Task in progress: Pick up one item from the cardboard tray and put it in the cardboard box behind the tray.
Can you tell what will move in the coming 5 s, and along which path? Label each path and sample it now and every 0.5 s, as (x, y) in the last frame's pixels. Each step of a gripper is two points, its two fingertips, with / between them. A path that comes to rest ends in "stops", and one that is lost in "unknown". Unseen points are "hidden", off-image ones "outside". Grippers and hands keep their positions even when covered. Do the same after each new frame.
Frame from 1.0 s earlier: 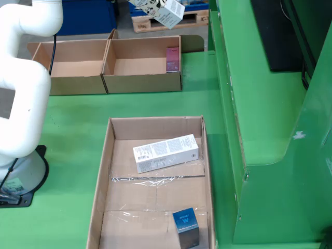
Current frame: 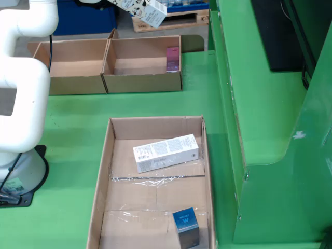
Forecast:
cow-patterned white carton: (139, 6) (130, 10) (130, 17) (132, 27) (137, 38) (139, 46) (140, 49) (141, 52) (141, 52) (139, 59) (136, 68)
robot's right gripper: outside (116, 4)/outside (115, 12)/outside (119, 21)/(124, 7) (124, 33)/(130, 20) (126, 43)/(133, 30) (127, 47)/(133, 34) (127, 47)/(133, 34) (125, 50)/(134, 30) (120, 54)/(133, 24) (118, 54)/(133, 21)

